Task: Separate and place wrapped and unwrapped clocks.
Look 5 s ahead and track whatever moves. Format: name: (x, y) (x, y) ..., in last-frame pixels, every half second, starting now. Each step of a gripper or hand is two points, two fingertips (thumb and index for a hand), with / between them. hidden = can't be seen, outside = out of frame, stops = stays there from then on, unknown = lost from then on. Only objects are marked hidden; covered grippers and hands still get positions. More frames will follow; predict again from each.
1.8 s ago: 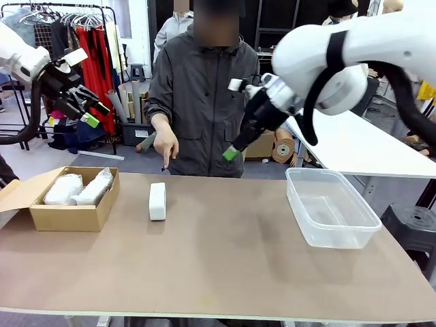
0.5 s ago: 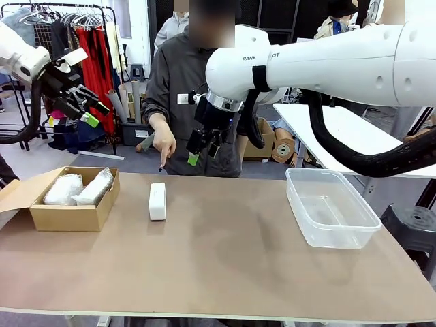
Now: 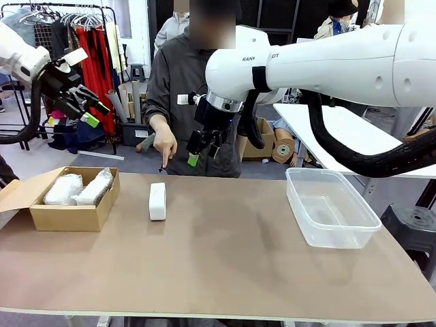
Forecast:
white rectangular clock: (157, 202) (157, 202) (157, 202) (157, 202) (157, 202) (157, 202) (157, 202) (159, 198) (161, 193) (164, 187) (179, 168)
hand on the left: (171, 157)/(164, 168) (168, 150)/(162, 158) outside outside outside outside outside outside outside outside (162, 161)/(159, 168)
robot's right gripper: (210, 157)/(191, 164) (189, 168)/(162, 174) (175, 175)/(145, 181) (177, 182)/(150, 186) (174, 185)/(147, 186) (169, 195)/(142, 195) (171, 201)/(144, 201) (170, 202)/(146, 202) (166, 202)/(152, 202) (167, 189)/(152, 189) (186, 168)/(170, 169)

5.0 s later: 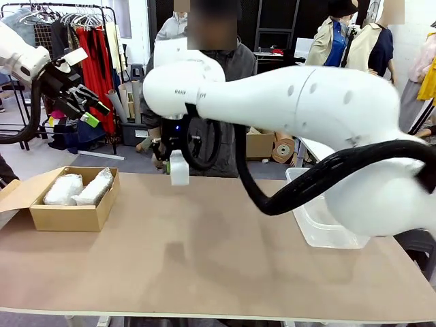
white rectangular clock: (179, 168) (198, 141) (215, 118) (218, 118) (221, 118) (224, 119) (228, 119) (231, 120) (254, 125) (294, 142) (316, 154)
robot's right gripper: (186, 168)/(170, 169) (205, 141)/(188, 141) (222, 119)/(204, 119) (231, 118)/(214, 117) (231, 120)/(214, 119) (231, 120)/(214, 119) (231, 120)/(214, 119) (232, 121)/(214, 120) (260, 126)/(243, 125) (303, 148)/(286, 148) (321, 153)/(306, 154)

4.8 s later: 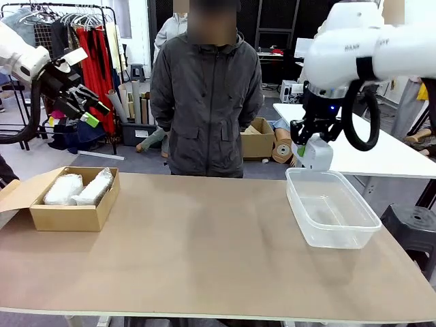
white rectangular clock: (314, 153) (318, 157) (322, 162) (326, 166) (333, 176) (338, 189) (336, 197) (332, 207) (330, 216) stops
robot's right gripper: (317, 153)/(302, 154) (325, 155)/(310, 157) (323, 156)/(308, 157) (325, 162)/(310, 163) (336, 172)/(321, 172) (340, 188)/(326, 187) (338, 196)/(324, 195) (335, 204)/(321, 203) (333, 214)/(319, 212) (334, 217)/(319, 215) (334, 219)/(320, 217)

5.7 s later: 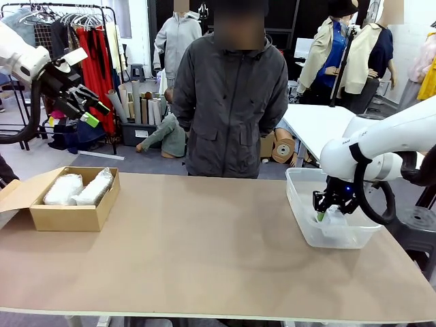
robot's right gripper: (335, 220)/(321, 218) (338, 220)/(320, 218) (344, 218)/(317, 215) (344, 217)/(317, 214) (344, 217)/(317, 214) (344, 217)/(317, 214) (338, 214)/(312, 212) (323, 188)/(302, 191) (308, 177)/(300, 184) (294, 165)/(298, 174) (293, 164)/(297, 173)

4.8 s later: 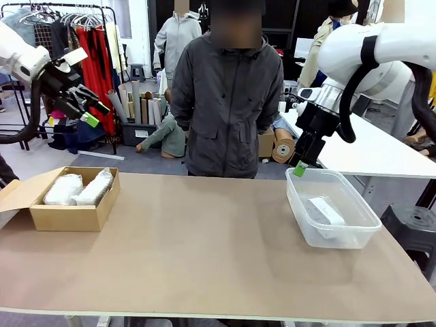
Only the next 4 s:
robot's right gripper: (294, 166)/(297, 175) (290, 147)/(293, 158) (289, 134)/(292, 146) stops

